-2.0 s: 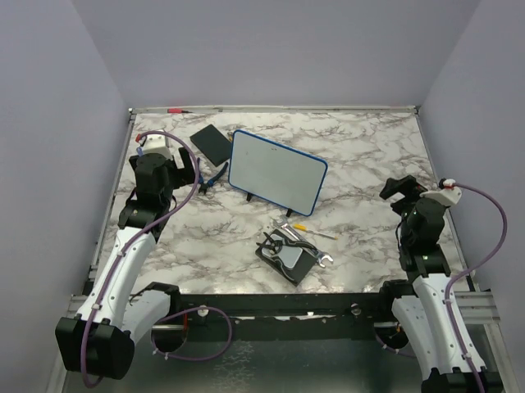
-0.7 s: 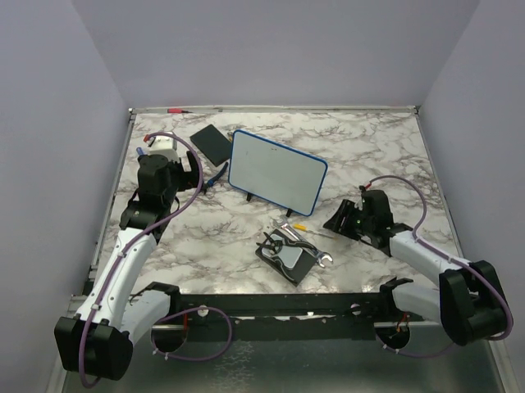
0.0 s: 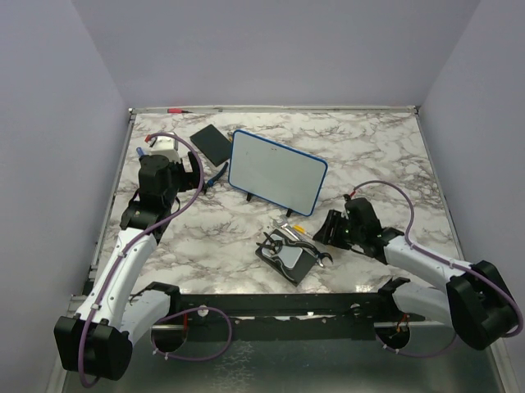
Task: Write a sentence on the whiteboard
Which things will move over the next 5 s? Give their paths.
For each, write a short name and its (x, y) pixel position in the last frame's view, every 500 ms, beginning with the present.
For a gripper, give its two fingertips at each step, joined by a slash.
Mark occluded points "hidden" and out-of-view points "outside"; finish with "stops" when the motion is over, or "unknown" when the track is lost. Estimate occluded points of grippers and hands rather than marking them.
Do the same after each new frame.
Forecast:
white marker pen: (317, 234) (316, 235) (319, 235) (323, 238) (328, 237) hidden hidden (327, 248) (310, 268) (304, 279) (307, 282)
yellow marker cap: (299, 228) (299, 227) (304, 224) (313, 221) (321, 219) hidden hidden (335, 218) hidden hidden hidden
robot's left gripper: (169, 169)/(200, 167) (170, 169)/(201, 168) (171, 169)/(201, 168) (171, 169)/(202, 168) (172, 170)/(203, 168) (173, 170)/(204, 169) (199, 173)/(227, 179) (254, 200)/(271, 225) (280, 239)/(286, 272) (284, 263)/(285, 277) (285, 269)/(285, 276)
robot's right gripper: (314, 238)/(326, 241) (312, 238)/(325, 240) (317, 235)/(325, 237) (322, 235)/(325, 236) (324, 240)/(333, 242) (328, 244)/(332, 245) (337, 244)/(337, 244) (324, 254)/(324, 254) (309, 279)/(309, 279) (308, 283)/(308, 283) (310, 286)/(310, 286)

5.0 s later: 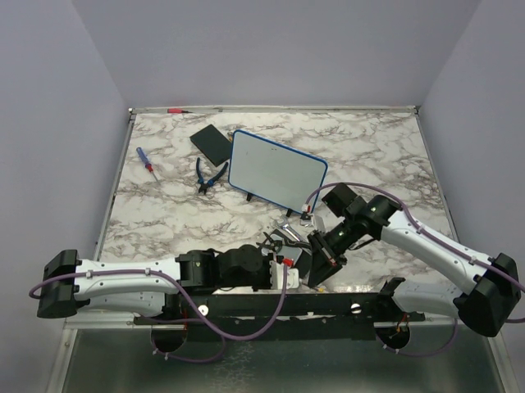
white marker pen: (307, 282) (305, 276) (302, 253) (303, 243) (302, 243) (300, 244) (301, 244) (301, 244) (304, 244) (310, 242) (316, 241)
robot's left gripper: (285, 268)/(285, 277) (282, 281)/(282, 281) (277, 253)/(277, 254) (279, 254)/(279, 256) (280, 256)/(280, 257) (279, 258)/(279, 259) (279, 259)/(279, 260) (279, 257)/(280, 258) (287, 249)/(287, 250) (292, 245)/(292, 246) (296, 243)/(296, 244)
robot's right gripper: (310, 286)/(310, 286) (308, 283)/(309, 283) (304, 246)/(319, 243) (297, 242)/(307, 237) (292, 248)/(299, 244) (291, 252)/(296, 249) (291, 252)/(294, 250) (293, 250)/(294, 250) (302, 244)/(303, 244) (308, 240)/(309, 240) (313, 238)/(314, 237)

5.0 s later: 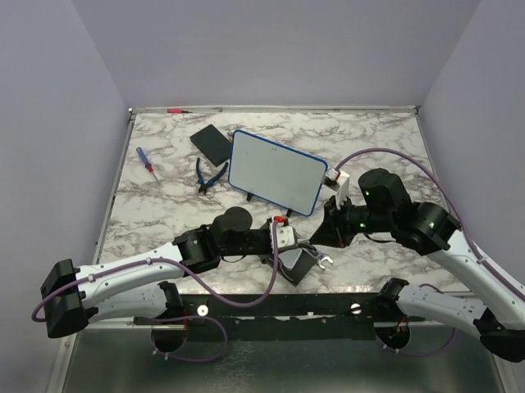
white marker pen: (316, 241) (322, 241) (330, 240) (335, 235) (328, 213) (321, 202) (314, 194) (309, 188) (312, 188) stops
yellow marker cap: hidden (299, 241) hidden hidden (248, 219) hidden hidden hidden hidden (235, 238) (235, 238)
robot's left gripper: (296, 243)/(296, 244) (298, 241)/(298, 242) (283, 244)/(283, 245) (273, 245)/(273, 246) (258, 220)/(259, 221) (233, 232)/(234, 232) (234, 237)/(235, 237) (232, 239)/(239, 240) (228, 227)/(244, 227) (234, 205)/(247, 206) (241, 200)/(252, 201)
robot's right gripper: (313, 238)/(313, 237) (316, 236)/(316, 236) (327, 237)/(328, 237) (335, 237)/(335, 236) (332, 215)/(332, 214) (310, 192)/(311, 191) (310, 191)/(311, 190) (310, 190)/(311, 189) (312, 189)/(313, 188) (314, 188)/(315, 187) (316, 187)/(317, 187)

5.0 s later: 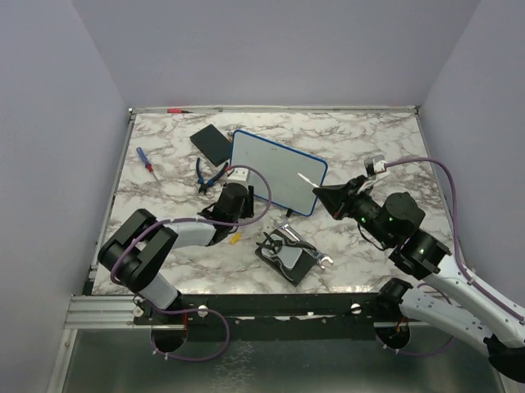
white marker pen: (315, 186) (316, 186) (316, 187) (314, 187) (314, 188) (315, 188) (316, 188) (315, 189) (314, 190) (313, 191) (302, 190)
blue-framed whiteboard: (277, 172) (277, 172) (277, 172) (278, 172) (281, 173) (287, 177) (293, 181) stops
robot's left gripper: (241, 200)/(252, 201) (246, 197)/(255, 199) (247, 197)/(254, 199) (250, 198)/(252, 198) (257, 204)/(259, 204) (266, 211)/(268, 211) (266, 211)/(273, 212) (262, 206)/(277, 208) (245, 196)/(264, 199) (228, 158)/(249, 162) (235, 155)/(249, 162)
robot's right gripper: (316, 187)/(317, 187) (317, 188)/(318, 187) (316, 188)/(317, 188) (315, 189)/(316, 188) (314, 190)/(315, 189) (316, 190)/(317, 190) (316, 190)/(317, 190) (318, 190)/(319, 189) (318, 191)/(319, 190) (314, 193)/(315, 193) (303, 189)/(304, 189)

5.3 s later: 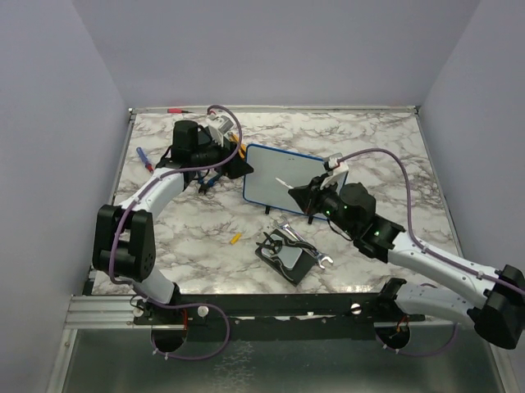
white marker pen: (293, 188) (280, 179) (269, 167) (268, 165) (267, 164) (265, 169) (265, 174) (265, 176) (266, 173) stops
robot's left gripper: (242, 161)/(252, 168) (243, 168)/(251, 173) (247, 172)/(251, 174) stops
robot's right gripper: (291, 189)/(292, 189) (273, 176)/(274, 176) (266, 167)/(267, 167) (264, 167)/(266, 166) (264, 163)/(265, 163) (264, 164)/(265, 164) (262, 173)/(264, 173) (262, 178)/(263, 177) (264, 173)/(265, 172) stops

